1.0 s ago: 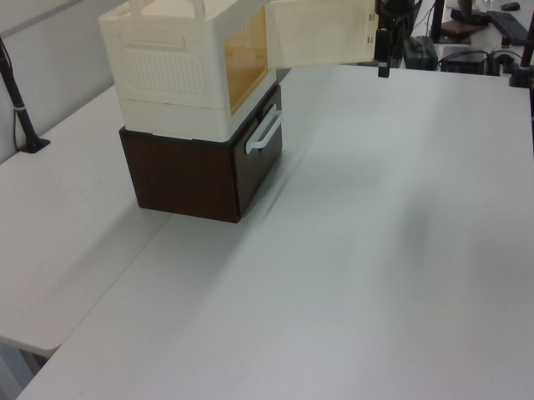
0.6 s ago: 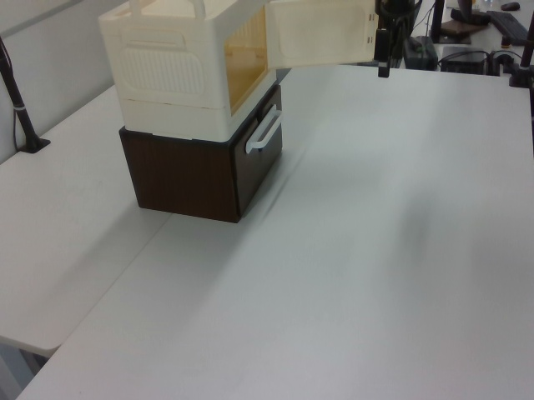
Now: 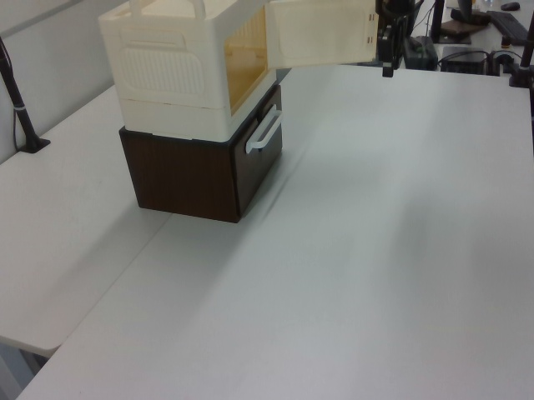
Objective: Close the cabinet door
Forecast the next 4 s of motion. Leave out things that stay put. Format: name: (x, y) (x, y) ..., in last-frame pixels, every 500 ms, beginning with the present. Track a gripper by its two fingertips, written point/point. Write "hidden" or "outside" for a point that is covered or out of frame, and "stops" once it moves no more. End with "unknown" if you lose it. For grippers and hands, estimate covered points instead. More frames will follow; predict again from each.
cream plastic cabinet door: (322, 32) (322, 32) (322, 32) (322, 32) (322, 32) (322, 38) (302, 51) (259, 56) (251, 57)
gripper: (392, 69)/(387, 77) (389, 61)/(389, 62) (369, 1)/(369, 1) outside (363, 4)/(362, 4) (342, 12)/(342, 12) (317, 20)/(317, 20) (293, 22)/(293, 22) (305, 44)/(305, 44)

